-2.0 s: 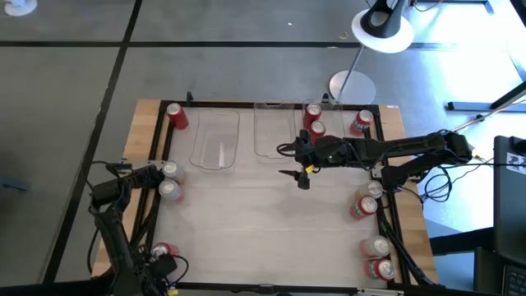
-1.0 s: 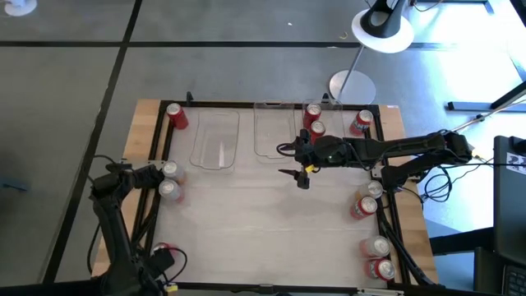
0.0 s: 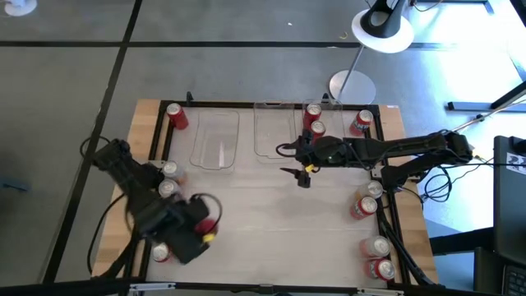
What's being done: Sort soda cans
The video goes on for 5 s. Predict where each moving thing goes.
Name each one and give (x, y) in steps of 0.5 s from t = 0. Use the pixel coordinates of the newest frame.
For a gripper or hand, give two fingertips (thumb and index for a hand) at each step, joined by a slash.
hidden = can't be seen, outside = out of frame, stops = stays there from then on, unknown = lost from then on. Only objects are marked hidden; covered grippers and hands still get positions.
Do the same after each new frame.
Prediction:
red soda can: (202, 227) hidden hidden hidden hidden hidden (252, 194) stops
robot's left gripper: (195, 214)/(206, 231) (231, 188)/(239, 205) (240, 181)/(247, 197) (248, 182)/(254, 198) (250, 183)/(256, 199) (251, 182)/(258, 202) (241, 163)/(250, 183) (200, 112)/(219, 124) (175, 89)/(193, 100) (169, 97)/(182, 112) (167, 102)/(172, 119)
robot's right gripper: (281, 168)/(284, 149) (287, 167)/(292, 148) (292, 169)/(296, 151) (292, 168)/(296, 150) (292, 168)/(296, 150) (291, 168)/(296, 150) (289, 167)/(294, 149) (288, 164)/(293, 145) (284, 155)/(290, 137) (281, 153)/(285, 136) (281, 155)/(284, 137)

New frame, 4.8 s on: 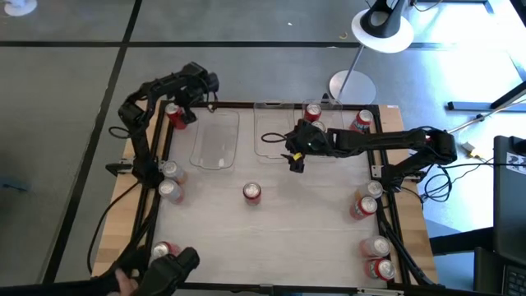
red soda can: (177, 116) (177, 116) (177, 115) (177, 115) (173, 109) (203, 110) (238, 126) (273, 162) (286, 183) stops
hand on the left: (135, 282)/(118, 270) (136, 281)/(122, 269) (138, 280)/(125, 269) (139, 280)/(129, 268) (127, 289)/(118, 275) outside outside outside outside outside outside
robot's left gripper: (167, 100)/(175, 117) (170, 104)/(172, 122) (172, 104)/(176, 121) (171, 105)/(175, 121) (168, 99)/(172, 114) (179, 85)/(186, 102) (232, 117)/(237, 136) (262, 148)/(265, 168) (277, 172)/(278, 190) (286, 168)/(287, 187) (288, 171)/(290, 189)
robot's right gripper: (281, 154)/(285, 136) (280, 156)/(284, 138) (280, 156)/(283, 138) (280, 156)/(283, 138) (282, 149)/(287, 131) (288, 135)/(295, 117) (293, 138)/(301, 121) (301, 176)/(304, 159) (304, 181)/(305, 179) (302, 186)/(302, 186) (302, 187)/(302, 187)

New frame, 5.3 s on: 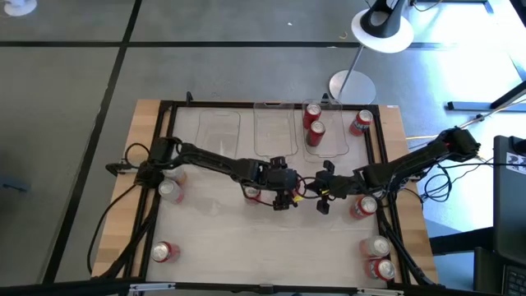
red soda can: (290, 188) (290, 188) (290, 188) (290, 188) (290, 188) (290, 188) (290, 188) (290, 188) (290, 188) (292, 186) (315, 145)
robot's left gripper: (290, 175)/(292, 192) (291, 175)/(292, 193) (292, 174)/(293, 192) (292, 174)/(293, 192) (290, 176)/(291, 193) (290, 175)/(292, 194) (281, 169)/(284, 190) (266, 168)/(269, 189) (261, 163)/(265, 184) (256, 162)/(260, 183) (252, 165)/(256, 186)
robot's right gripper: (305, 187)/(305, 187) (304, 191)/(305, 190) (298, 190)/(302, 172) (296, 191)/(302, 170) (298, 190)/(304, 169) (298, 190)/(304, 169) (297, 191)/(303, 170) (286, 190)/(294, 169) (284, 192)/(292, 174) (286, 187)/(292, 173) (308, 142)/(320, 129)

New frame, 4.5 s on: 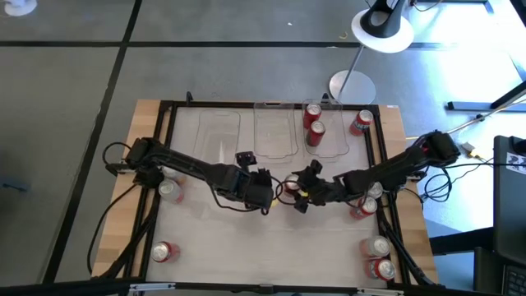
red soda can: (292, 186) (315, 145) (333, 112) (333, 110) (330, 117) stops
robot's left gripper: (256, 162)/(260, 183) (252, 165)/(256, 186) (252, 166)/(256, 187) (253, 166)/(256, 187) (253, 166)/(256, 187) (253, 166)/(256, 187) (253, 166)/(256, 187) (250, 164)/(255, 186) (234, 164)/(241, 186) (229, 176)/(236, 196) (237, 182)/(245, 201)
robot's right gripper: (286, 187)/(292, 173) (308, 142)/(320, 129) (328, 106)/(343, 99) (329, 104)/(343, 99) (326, 111)/(340, 107) (323, 111)/(339, 107) (323, 111)/(339, 107) (318, 111)/(333, 104) (288, 148)/(294, 132) (267, 186)/(268, 167) (258, 194)/(258, 175)

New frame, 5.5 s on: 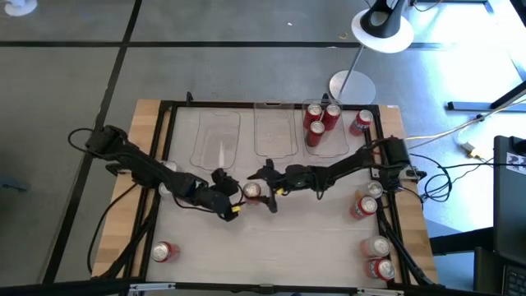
red soda can: (252, 194) (253, 193) (254, 192) (287, 157) (317, 134) (327, 131) (329, 134) (328, 138) (328, 141) stops
robot's right gripper: (247, 198)/(247, 180) (246, 200)/(246, 183) (248, 195)/(248, 180) (276, 162)/(282, 146) (311, 133)/(323, 121) (323, 127)/(337, 120) (324, 131)/(339, 126) (324, 133)/(338, 129) (325, 139)/(339, 135) (324, 140)/(340, 135) (322, 137)/(339, 129)

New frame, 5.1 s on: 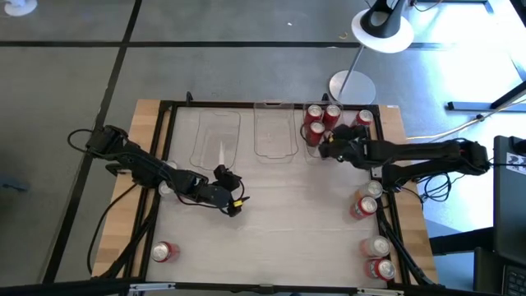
robot's right gripper: (324, 134)/(341, 126) (318, 130)/(334, 121) (335, 114)/(353, 108) (350, 109)/(368, 100) (353, 117)/(367, 103) (359, 119)/(367, 103) (365, 124)/(370, 107) (363, 129)/(369, 112) (362, 132)/(367, 115) (360, 137)/(366, 121) (360, 139)/(365, 123)

